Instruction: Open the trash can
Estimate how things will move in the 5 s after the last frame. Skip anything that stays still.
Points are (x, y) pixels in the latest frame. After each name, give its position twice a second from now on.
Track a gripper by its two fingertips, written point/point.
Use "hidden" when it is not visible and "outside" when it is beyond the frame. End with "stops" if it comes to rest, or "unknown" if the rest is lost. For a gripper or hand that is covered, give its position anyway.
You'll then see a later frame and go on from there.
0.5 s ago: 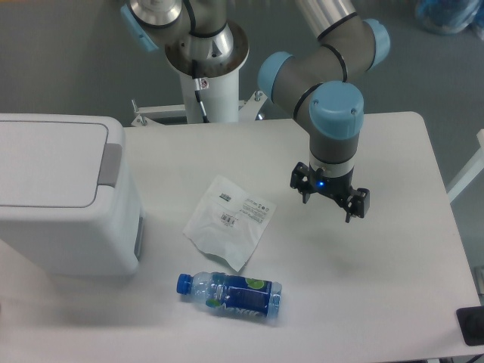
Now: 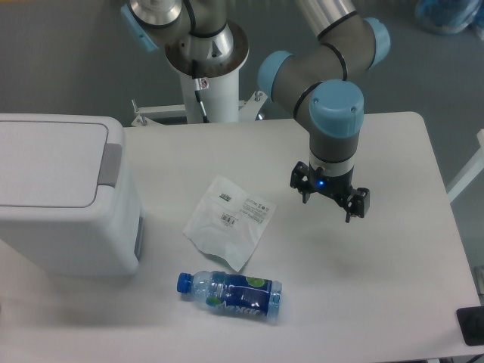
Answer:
gripper: (349, 217)/(309, 199) (343, 219)/(303, 202) (301, 215)/(259, 200) (228, 210)/(180, 193) (189, 201)/(137, 180) (177, 179)/(124, 158) (170, 181)/(117, 161) (167, 185)/(115, 166) (169, 186)/(117, 168) (169, 186)/(116, 167) (222, 193)/(168, 178)

